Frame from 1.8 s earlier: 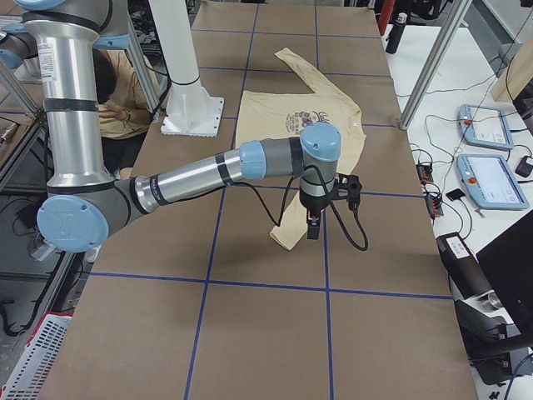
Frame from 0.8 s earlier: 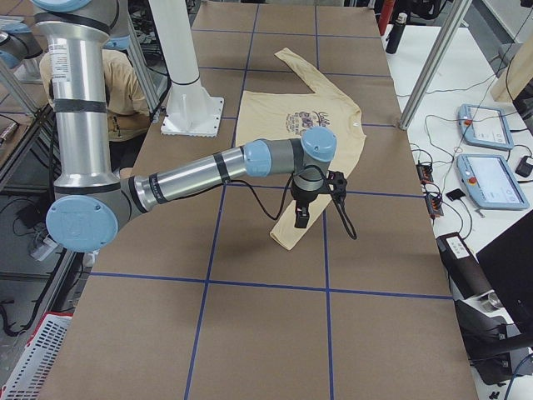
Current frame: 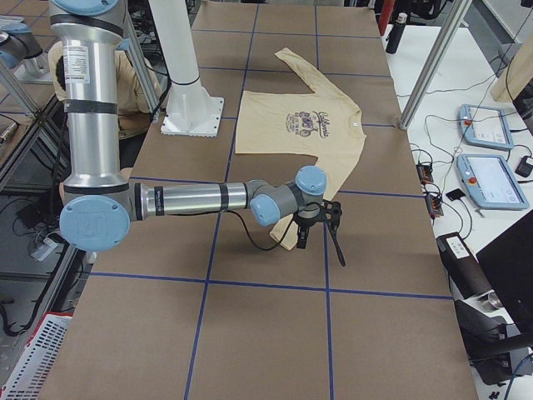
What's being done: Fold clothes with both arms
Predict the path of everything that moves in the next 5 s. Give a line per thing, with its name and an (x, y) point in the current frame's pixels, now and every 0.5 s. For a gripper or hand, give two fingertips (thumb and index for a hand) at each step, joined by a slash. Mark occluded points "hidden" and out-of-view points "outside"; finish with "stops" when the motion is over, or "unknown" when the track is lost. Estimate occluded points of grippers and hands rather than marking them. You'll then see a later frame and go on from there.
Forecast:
cream long-sleeve shirt: (309, 133) (309, 133) (309, 133) (309, 133) (309, 133) (309, 133) (309, 132) (309, 131) (306, 127) (304, 122) (303, 119)
human hand on the left: outside outside outside (73, 130)/(78, 138) (74, 130)/(79, 138) (75, 131)/(80, 138) (80, 128)/(83, 137) (84, 126)/(86, 136) (86, 125)/(85, 135) stops
robot's right gripper: (304, 223)/(301, 245) (297, 231)/(294, 253) (292, 233)/(288, 255) (290, 234)/(287, 256) (289, 237)/(286, 257) (289, 243)/(287, 252) (291, 238)/(291, 238) (308, 189)/(308, 189) (331, 122)/(331, 122) (331, 83)/(331, 83) (324, 72)/(324, 72)

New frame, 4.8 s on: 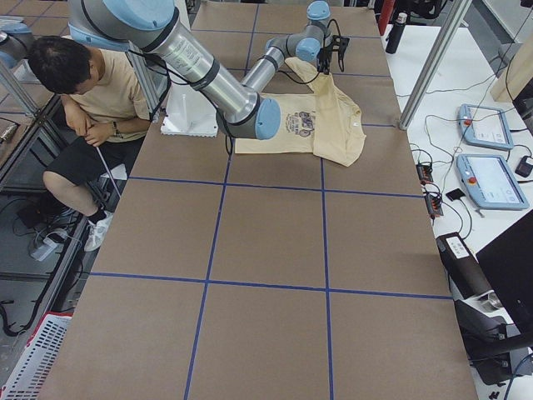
robot's left gripper: outside outside (300, 8)/(296, 12) (298, 23)/(294, 29) (292, 41)/(289, 44) (288, 46)/(287, 49) (288, 47)/(287, 50) (288, 48)/(287, 51) (288, 50)/(288, 50) (293, 46)/(293, 47) (310, 59)/(310, 59)
robot's right gripper: (328, 75)/(328, 75) (321, 72)/(321, 73) (323, 59)/(318, 73) (313, 68)/(306, 84) (306, 80)/(299, 97) (305, 83)/(298, 100) (304, 84)/(298, 101) (304, 84)/(297, 101) (304, 85)/(297, 101) (315, 99)/(308, 116) (329, 128)/(323, 147)

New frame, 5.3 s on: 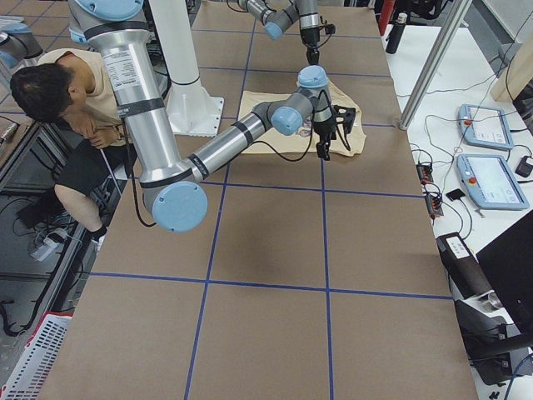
robot's left gripper: (314, 75)/(314, 75) (313, 97)/(313, 97) (307, 113)/(307, 113) (304, 118)/(305, 118) (299, 109)/(305, 110) (291, 91)/(295, 91) stops
robot's right gripper: (334, 140)/(328, 159) (331, 147)/(326, 167) (330, 151)/(325, 170) (330, 151)/(325, 170) (321, 140)/(316, 159) (287, 125)/(277, 142) (257, 136)/(246, 150) (247, 142)/(237, 156) (245, 146)/(236, 157) (242, 147)/(236, 155) (240, 149)/(234, 156)

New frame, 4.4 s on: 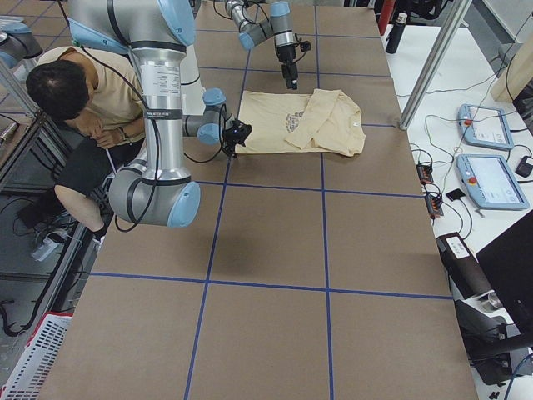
cream long-sleeve shirt: (301, 123) (301, 123) (301, 123) (301, 123) (301, 123) (301, 123) (301, 123) (300, 122) (299, 121) (296, 121) (289, 122)
human hand on the left: (101, 127)/(97, 138) (100, 127)/(97, 138) (100, 127)/(97, 138) (100, 127)/(96, 137) (99, 127)/(96, 137) (100, 127)/(97, 137) (100, 127)/(97, 137) (91, 124)/(85, 133) (69, 118)/(60, 123) (61, 116)/(50, 119) (64, 117)/(54, 121)
robot's left gripper: (291, 90)/(295, 90) (291, 90)/(295, 91) (291, 90)/(295, 90) (290, 90)/(295, 91) (270, 93)/(276, 96) (246, 93)/(250, 98) (243, 92)/(247, 97) (244, 93)/(246, 96) (245, 89)/(245, 89) (237, 84)/(237, 84) (231, 80)/(231, 80)
robot's right gripper: (243, 147)/(236, 156) (240, 148)/(235, 156) (239, 150)/(234, 156) (237, 151)/(237, 151) (235, 148)/(235, 148) (235, 147)/(235, 147) (235, 147)/(235, 147) (235, 147)/(235, 147) (234, 145)/(234, 145) (221, 138)/(221, 138) (223, 137)/(223, 137)

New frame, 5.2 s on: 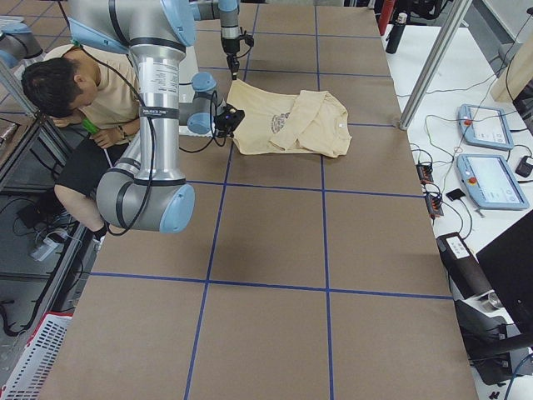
cream long-sleeve shirt: (287, 122) (299, 122) (311, 122) (314, 122) stops
human hand on the left: (65, 118)/(55, 122) (81, 119)/(73, 125) (96, 121)/(92, 129) (92, 117)/(86, 124) (82, 112)/(76, 117) (75, 108)/(67, 110) (78, 108)/(70, 111) (82, 107)/(74, 112) (84, 107)/(76, 111) stops
human hand on the right: (95, 132)/(91, 138) (98, 129)/(93, 136) (100, 126)/(96, 134) (99, 128)/(95, 137) (97, 130)/(93, 140) (96, 133)/(92, 143) (106, 142)/(105, 152) (115, 150)/(116, 159) stops
robot's left gripper: (235, 80)/(235, 81) (275, 76)/(275, 76) (296, 71)/(296, 71) (308, 79)/(308, 79) (321, 84)/(321, 84) (326, 88)/(327, 88) (327, 90)/(328, 90) (327, 89)/(329, 90) (329, 80)/(330, 81) stops
robot's right gripper: (233, 137)/(232, 137) (285, 137)/(285, 137) (320, 139)/(320, 139) (333, 143)/(333, 143) (336, 152)/(335, 152) (334, 153)/(334, 153) (335, 152)/(335, 153) (341, 141)/(336, 151) (326, 133)/(317, 147) (302, 138)/(287, 151) (293, 143)/(278, 155)

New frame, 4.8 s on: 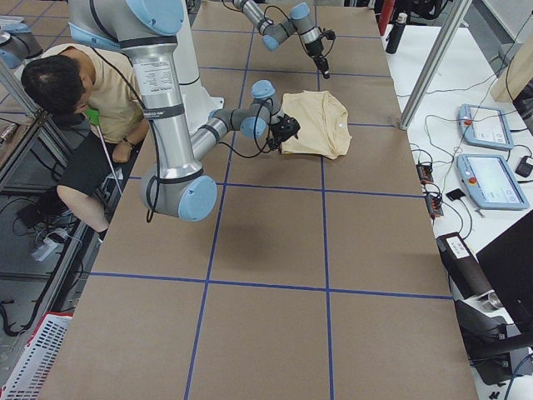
cream long-sleeve shirt: (315, 124) (315, 124) (315, 124) (315, 124) (314, 125) (310, 127) (297, 131) (274, 135) (262, 137) (257, 138) (257, 138)
robot's left gripper: (327, 78)/(328, 79) (327, 78)/(329, 79) (327, 78)/(329, 78) (327, 77)/(328, 78) (327, 76)/(329, 77) (327, 76)/(329, 77) (326, 76)/(328, 77) (321, 75)/(323, 75) (299, 76)/(302, 77) (278, 88)/(281, 90) (268, 95)/(271, 98)
robot's right gripper: (297, 139)/(281, 152) (290, 143)/(276, 154) (288, 143)/(275, 153) (287, 145)/(279, 152) (286, 148)/(286, 148) (284, 144)/(284, 144) (259, 135)/(259, 135) (212, 132)/(212, 133) (222, 129)/(214, 136) (266, 115)/(250, 128) (279, 113)/(264, 128)

